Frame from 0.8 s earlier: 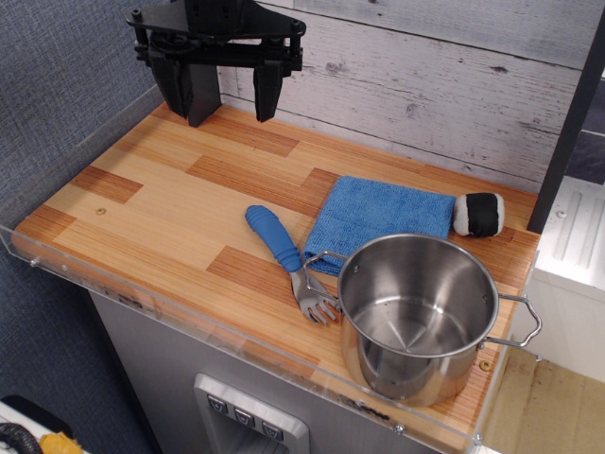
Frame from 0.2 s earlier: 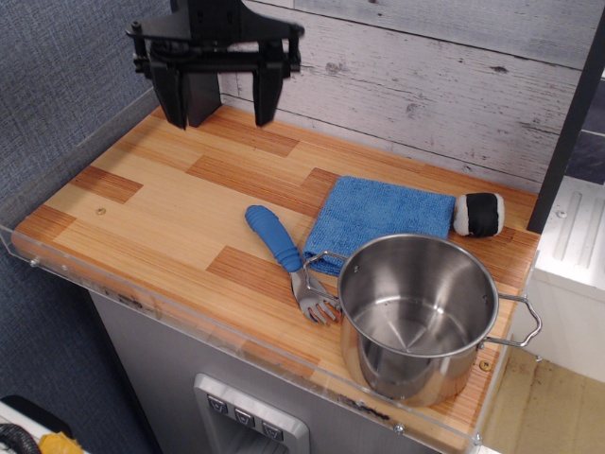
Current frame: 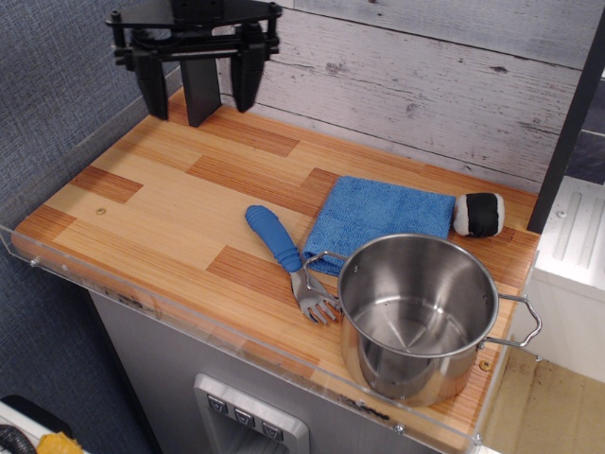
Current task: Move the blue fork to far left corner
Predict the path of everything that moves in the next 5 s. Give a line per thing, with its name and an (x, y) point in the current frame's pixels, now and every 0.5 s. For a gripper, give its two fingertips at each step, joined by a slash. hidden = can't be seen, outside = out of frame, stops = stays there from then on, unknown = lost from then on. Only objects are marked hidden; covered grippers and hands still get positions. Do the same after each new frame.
blue-handled fork: (289, 262) (289, 262) (289, 262) (289, 262) (287, 264) (288, 265) (273, 278) (257, 252) (234, 188) (193, 85) (182, 37)
black robot gripper: (162, 119)/(244, 112) (147, 174)/(216, 143) (180, 217)/(242, 184) (219, 246)/(278, 217) (238, 250)/(288, 229) (248, 246)/(285, 231) (242, 254)/(278, 244) (226, 221)/(269, 213) (205, 150)/(256, 144) outside outside

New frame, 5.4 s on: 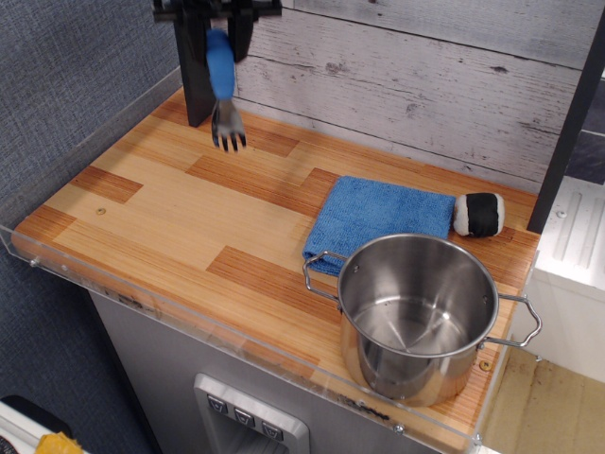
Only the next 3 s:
blue-handled fork: (224, 89) (230, 133) (215, 162) stops
black robot gripper: (200, 63)/(238, 61) (209, 110)/(244, 109) (195, 141)/(228, 142) (188, 142)/(234, 142) (184, 128)/(241, 129) (180, 87)/(244, 88) (165, 45)/(234, 44)

